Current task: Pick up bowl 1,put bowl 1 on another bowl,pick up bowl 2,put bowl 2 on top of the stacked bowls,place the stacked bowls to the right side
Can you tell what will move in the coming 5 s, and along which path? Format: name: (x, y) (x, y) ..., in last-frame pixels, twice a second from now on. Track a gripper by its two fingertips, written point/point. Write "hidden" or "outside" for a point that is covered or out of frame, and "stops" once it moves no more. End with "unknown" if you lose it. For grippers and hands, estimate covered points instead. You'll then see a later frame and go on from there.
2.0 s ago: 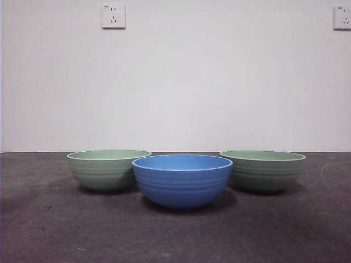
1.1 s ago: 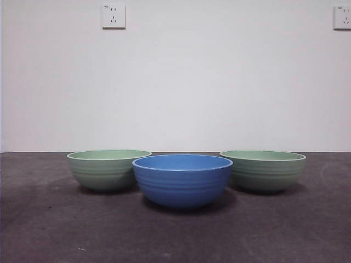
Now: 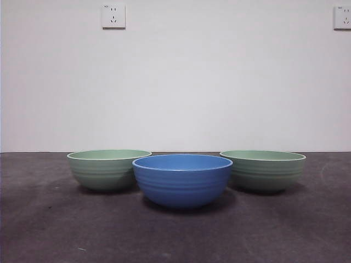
green bowl: (263, 172) (263, 172) (263, 172) (263, 171) (257, 152) (233, 119) (194, 154) (184, 169) stops
left gripper: outside outside outside outside outside outside outside outside (20, 123)/(66, 102) (48, 152)/(87, 142) (68, 161)/(82, 159)
right gripper: outside (312, 58)/(350, 77) (291, 127)/(345, 146) (283, 159)/(311, 168) (288, 145)/(294, 146) (266, 109)/(272, 111) (226, 140)/(232, 141) (213, 152)/(230, 157) (239, 51)/(260, 61) outside outside

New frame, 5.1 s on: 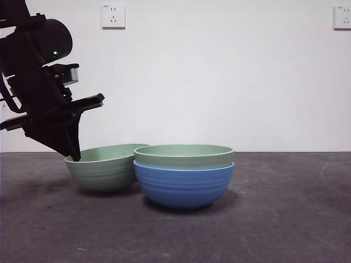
green bowl: (184, 170) (184, 170) (184, 170) (187, 171) (188, 171) (188, 171) (191, 169) (208, 155) (234, 134) (273, 150) (274, 158)
green bowl: (108, 169) (135, 155) (174, 137) (186, 152) (188, 158) (189, 158) (192, 157) (210, 145) (236, 124) (274, 141) (275, 149)
blue bowl: (184, 181) (184, 181) (184, 181) (187, 182) (188, 182) (188, 182) (190, 180) (206, 166) (231, 144) (272, 158) (274, 166)
left gripper: (72, 161)/(77, 161) (99, 146)/(103, 146) (136, 126)/(140, 124) (149, 141)/(155, 139) (135, 87)/(154, 81) (122, 35)/(150, 24) outside outside outside outside outside
right gripper: outside outside outside outside outside (226, 88)/(273, 110) (217, 152)/(247, 169) (238, 149)/(253, 160) (260, 129)/(273, 138) (299, 144)/(313, 152) (297, 138)/(319, 148)

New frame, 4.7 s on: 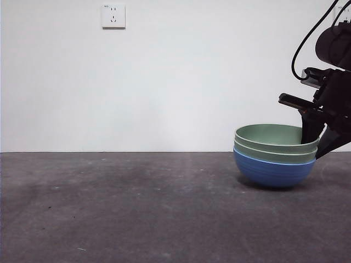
right gripper: (302, 150)/(315, 159) (294, 128)/(322, 139) (320, 73)/(349, 86) outside outside outside outside outside outside outside outside

